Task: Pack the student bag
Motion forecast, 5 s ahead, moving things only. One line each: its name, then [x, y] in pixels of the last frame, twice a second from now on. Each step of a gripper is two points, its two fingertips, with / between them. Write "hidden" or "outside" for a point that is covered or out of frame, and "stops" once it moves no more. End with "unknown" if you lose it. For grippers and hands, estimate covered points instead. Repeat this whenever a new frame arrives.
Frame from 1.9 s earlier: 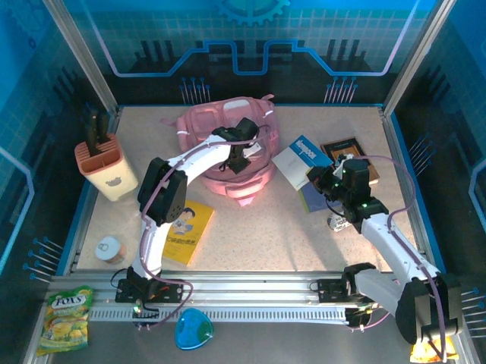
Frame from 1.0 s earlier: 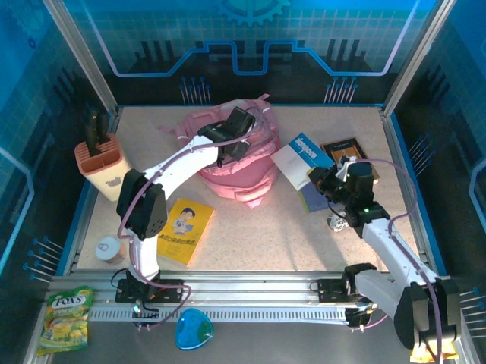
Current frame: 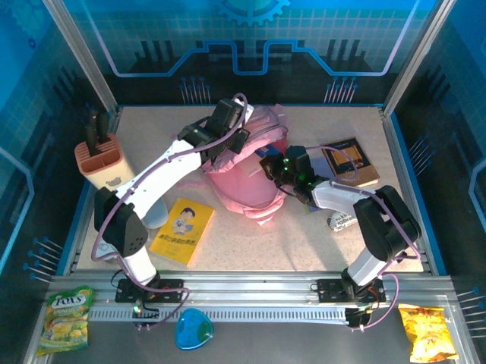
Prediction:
pink backpack: [240, 160] [241, 162] [235, 158] [229, 154] [225, 152] stops
blue and white book: [248, 151] [238, 146] hidden hidden hidden hidden hidden hidden hidden hidden hidden
dark blue notebook: [319, 183] [319, 183] [319, 183] [319, 183] [319, 183] [315, 186] [295, 194] [291, 196] stops
robot's left gripper: [237, 132]/[237, 132] [240, 134]/[240, 134] [240, 134]/[240, 134] [220, 147]/[231, 150] [207, 148]/[233, 149] [209, 152]/[233, 149] [226, 163]/[247, 157] [266, 191]/[284, 189] [268, 197]/[282, 196] [268, 199]/[282, 199] [270, 201]/[283, 200]
robot's right gripper: [261, 162]/[261, 163] [253, 153]/[254, 158] [249, 160]/[255, 174] [274, 180]/[287, 195] [294, 173]/[313, 186] [290, 183]/[308, 194] [270, 188]/[286, 199] [297, 181]/[310, 190] [300, 192]/[312, 199] stops

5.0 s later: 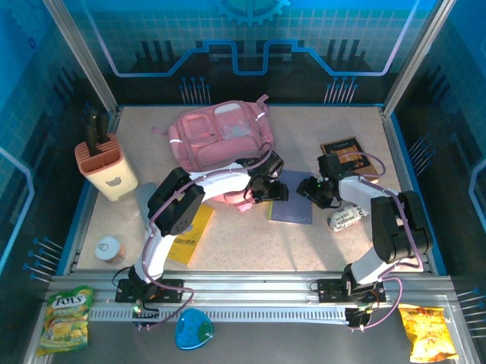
robot's left gripper: [270, 201]/[283, 200] [277, 195]/[285, 193] [280, 194]/[287, 191] [277, 196]/[283, 193] [271, 200]/[282, 194] [269, 201]/[284, 194] [267, 200]/[286, 193] [266, 199]/[280, 195] [271, 199]/[279, 195] [282, 191]/[286, 189] [283, 199]/[288, 196]

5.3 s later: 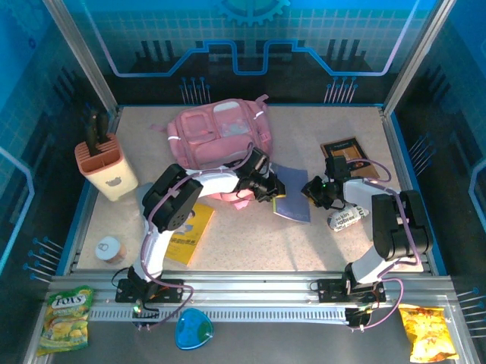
pink backpack: [222, 149] [222, 149] [222, 149] [222, 149] [222, 149] [222, 149] [222, 149] [222, 149] [225, 151] [232, 155] [237, 159]
dark blue notebook: [291, 193] [266, 167] [249, 150] [247, 147] [260, 148] [283, 152] [293, 156] [296, 159] [289, 160] [274, 160] [257, 156]
robot's left gripper: [283, 197]/[285, 196] [272, 171]/[272, 170] [247, 155]/[248, 154] [246, 150]/[247, 149] [230, 162]/[240, 152] [215, 155]/[237, 159] [221, 160]/[234, 171] [227, 164]/[232, 169] [231, 149]/[231, 149] [239, 138]/[239, 138] [242, 136]/[242, 136]
robot's right gripper: [304, 194]/[308, 198] [298, 178]/[307, 191] [266, 166]/[271, 180] [255, 160]/[256, 168] [264, 162]/[265, 163] [289, 166]/[290, 166] [296, 171]/[297, 172] [297, 173]/[297, 174] [308, 174]/[309, 174] [293, 177]/[293, 178] [266, 166]/[266, 167]

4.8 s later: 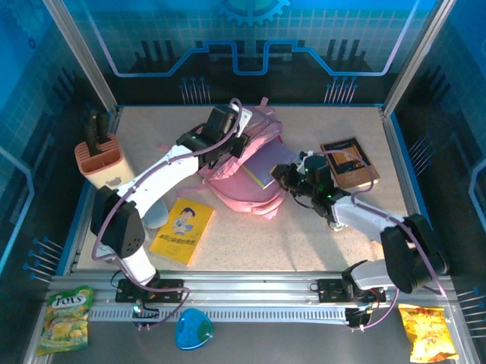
pink backpack: [235, 158] [239, 161] [235, 159] [228, 155] stops
dark blue notebook: [265, 160] [245, 151] hidden hidden hidden hidden hidden hidden hidden hidden hidden
brown and black book: [350, 163] [350, 163] [350, 163] [350, 163] [350, 163] [350, 163] [345, 165] [320, 175] [311, 180] [310, 180] [301, 199]
robot's left gripper: [242, 137]/[242, 137] [242, 136]/[242, 136] [240, 133]/[240, 134] [225, 146]/[233, 147] [200, 149]/[226, 150] [192, 150]/[218, 150] [194, 152]/[220, 152] [200, 157]/[224, 155] [218, 163]/[241, 159] [248, 172]/[267, 170] [266, 184]/[280, 182]
robot's right gripper: [272, 171]/[272, 172] [254, 161]/[254, 162] [242, 158]/[249, 170] [276, 173]/[292, 187] [312, 157]/[333, 171] [322, 150]/[344, 162] [322, 159]/[343, 171] [299, 164]/[316, 177] [291, 163]/[309, 175] [296, 163]/[314, 172] [292, 182]/[307, 189]

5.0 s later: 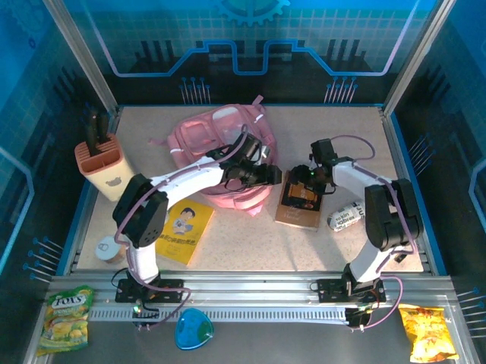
brown and black book: [301, 199] [301, 199] [301, 199] [301, 199] [300, 199] [307, 196] [310, 197] [305, 199] [302, 199] [300, 199] [278, 172]
robot's left gripper: [266, 183]/[280, 182] [281, 193]/[292, 193] [277, 195]/[290, 196] [277, 198]/[291, 198] [279, 199]/[291, 198] [288, 194]/[297, 192] [293, 193]/[300, 190] [285, 196]/[294, 193] [277, 201]/[290, 198] [281, 200]/[287, 198] [283, 183]/[285, 182]
robot's right gripper: [291, 181]/[307, 189] [308, 190]/[319, 196] [308, 196]/[319, 203] [308, 196]/[319, 204] [308, 195]/[318, 203] [310, 194]/[320, 202] [312, 194]/[321, 202] [313, 194]/[321, 202] [310, 193]/[319, 200] [310, 193]/[318, 200] [309, 182]/[321, 196]

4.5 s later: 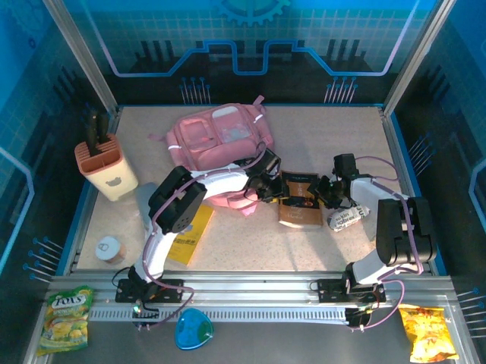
brown and black book: [300, 199] [278, 172] [257, 146] [250, 130] [250, 129] [250, 133] [255, 143] [274, 146] [293, 150] [298, 153] [281, 153]
robot's left gripper: [281, 199]/[287, 198] [283, 182]/[285, 181] [237, 147]/[238, 145] [237, 135]/[238, 133] [238, 133]/[239, 131] [237, 137]/[238, 135] [224, 158]/[237, 147] [225, 161]/[243, 165] [228, 169]/[239, 178] [233, 168]/[233, 168] [230, 142]/[230, 143]
robot's right gripper: [310, 193]/[318, 200] [308, 182]/[321, 195] [291, 160]/[298, 177] [264, 152]/[265, 171] [265, 142]/[265, 159] [266, 145]/[266, 152] [275, 151]/[275, 152] [312, 157]/[312, 158] [315, 164]/[316, 165] [320, 165]/[321, 166] [330, 170]/[331, 171]

